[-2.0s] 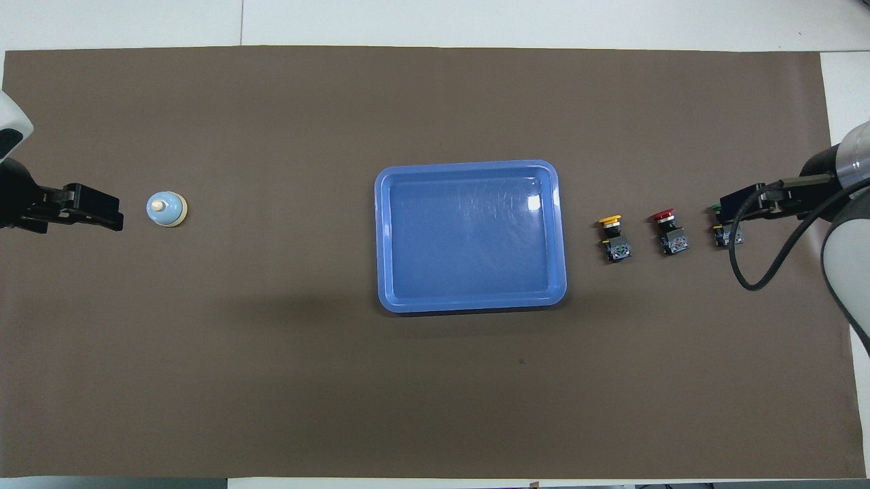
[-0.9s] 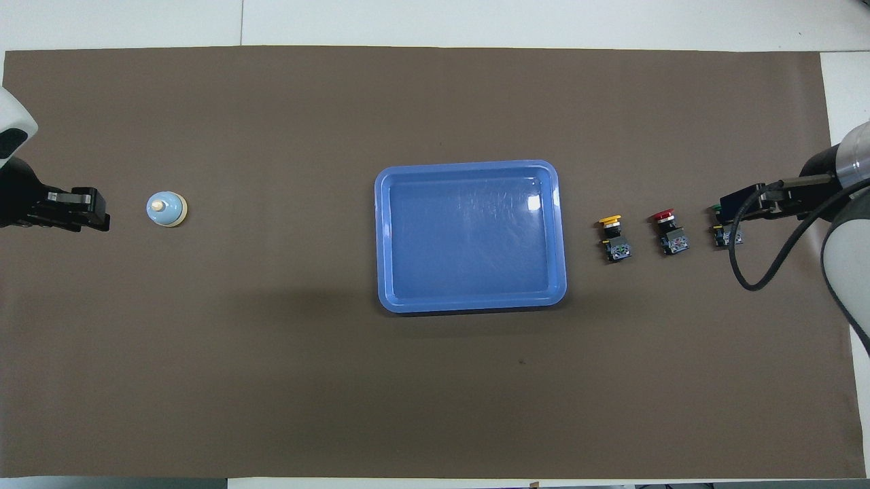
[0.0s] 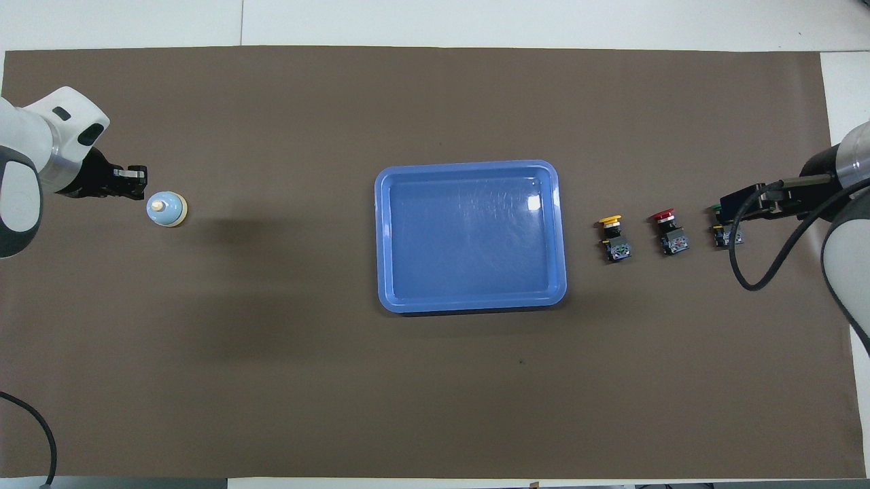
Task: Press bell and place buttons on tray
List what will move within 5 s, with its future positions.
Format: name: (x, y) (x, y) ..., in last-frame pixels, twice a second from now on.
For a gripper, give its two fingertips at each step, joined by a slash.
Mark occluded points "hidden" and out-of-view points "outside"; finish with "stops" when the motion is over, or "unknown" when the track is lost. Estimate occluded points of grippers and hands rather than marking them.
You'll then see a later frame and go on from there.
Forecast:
robot's left gripper: (133, 190)/(133, 190) (146, 198)/(145, 198) (153, 199)/(149, 200) (109, 214)/(49, 222) (102, 237)/(27, 240) stops
robot's right gripper: (800, 210)/(728, 216) (800, 210)/(728, 216) (800, 210)/(728, 216) (800, 210)/(728, 216) (800, 210)/(728, 216) (800, 210)/(728, 216) (800, 210)/(728, 216) (800, 210)/(728, 216) (800, 210)/(728, 216) (792, 209)/(720, 216) (725, 191)/(662, 200)

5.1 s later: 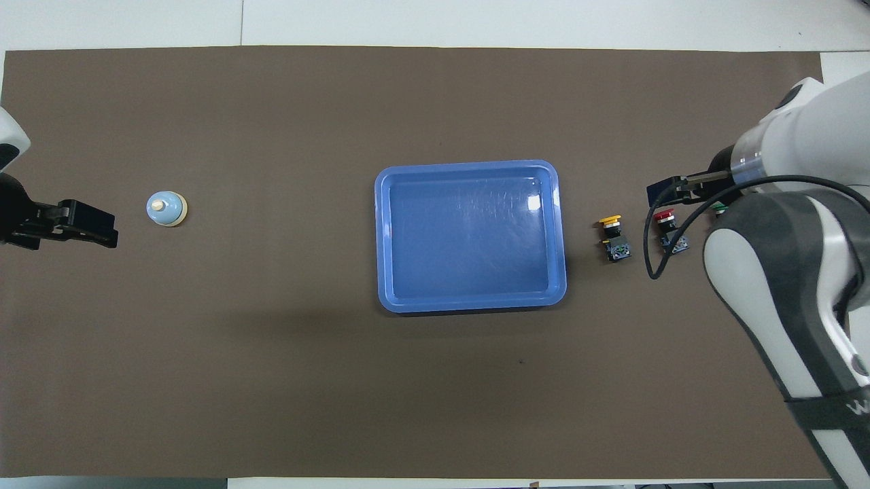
yellow push button: (614, 239) (614, 239) (614, 239) (615, 238) (600, 233) (553, 223) (517, 224) stops
robot's right gripper: (710, 190)/(650, 198) (666, 212)/(616, 219) (653, 234)/(606, 243) (642, 241)/(604, 251) (629, 242)/(610, 247) (576, 224)/(554, 229) (531, 232)/(510, 234) (532, 232)/(500, 234) (589, 204)/(538, 209) (676, 190)/(628, 204) (689, 211)/(645, 228)

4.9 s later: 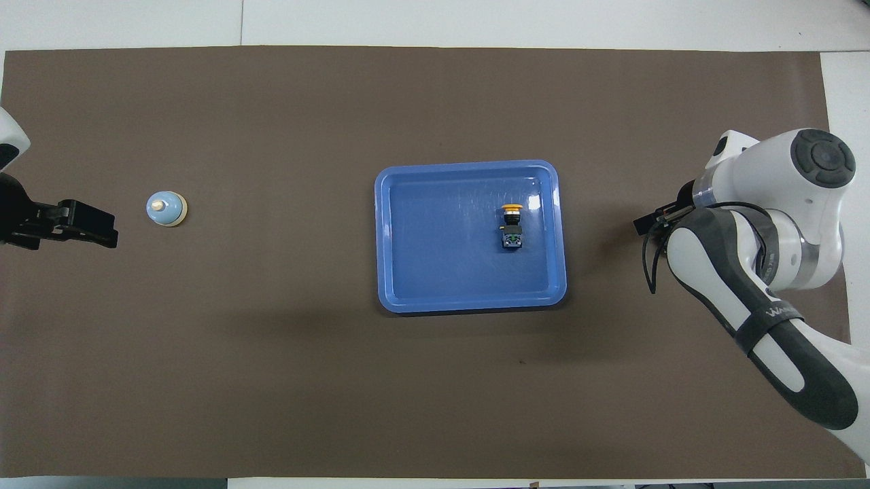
red push button: (670, 232) (670, 232) (670, 232) (667, 233) (612, 215) hidden hidden hidden hidden (426, 224) (426, 224)
robot's right gripper: (689, 209)/(645, 226) (688, 225)/(644, 242) (689, 235)/(656, 247) (680, 236)/(661, 243) (620, 217)/(599, 223) (493, 227)/(470, 230) (437, 226)/(416, 227) (437, 229)/(417, 230) (440, 232)/(417, 233) (485, 208)/(442, 212) (629, 167)/(575, 176)

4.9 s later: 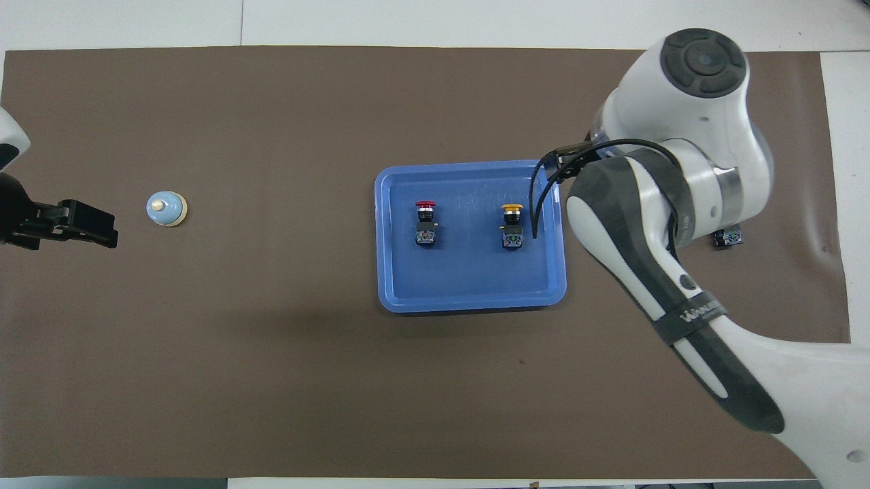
green push button: (726, 225) hidden (726, 225) (726, 225) (726, 225) (722, 224) (645, 203) (530, 195) hidden (469, 221) (469, 221)
robot's right gripper: (613, 167)/(560, 177) (719, 186)/(667, 194) (746, 208)/(699, 221) (755, 225)/(709, 235) (756, 226)/(717, 237) (737, 225)/(717, 231) (662, 208)/(640, 213) (545, 205)/(522, 207) (478, 219)/(457, 220) (485, 228)/(464, 228) (508, 222)/(458, 221)

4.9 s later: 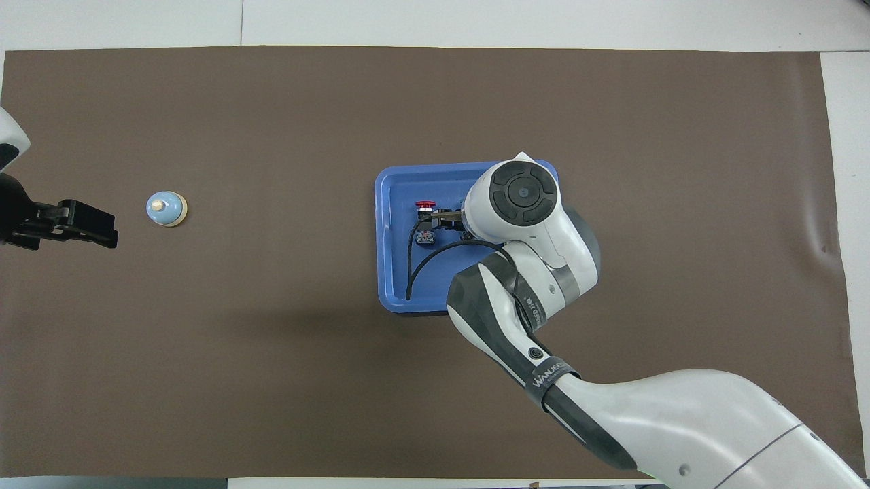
robot's right gripper: (503, 223)/(454, 223) (624, 207)/(563, 210) (775, 215)/(701, 222) (822, 219)/(748, 227) (835, 215)/(758, 227) (827, 216)/(752, 229) stops

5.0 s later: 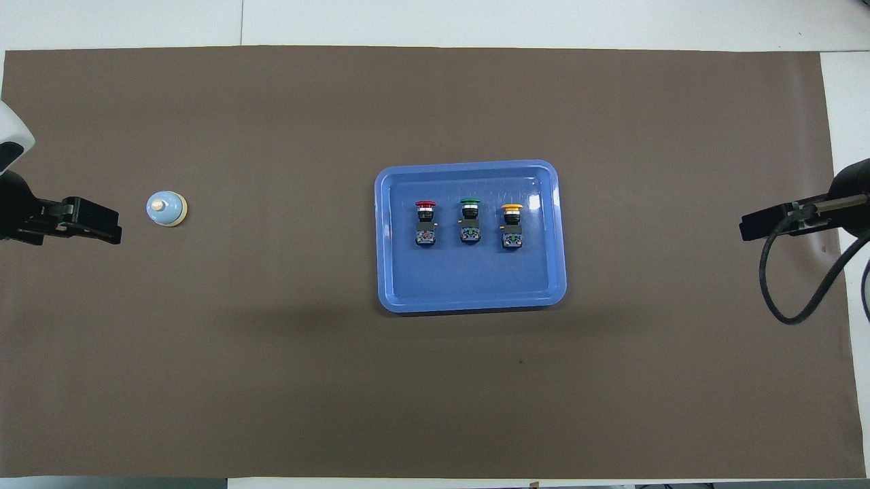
robot's left gripper: (109, 234)/(35, 236) (105, 224)/(54, 227) (114, 206)/(113, 206) (145, 191)/(145, 192) (140, 203)/(139, 203) (147, 205)/(146, 205) (149, 209)/(149, 209) (150, 211)/(149, 211) (146, 203)/(118, 206) (123, 225)/(55, 229) (109, 227)/(34, 227)

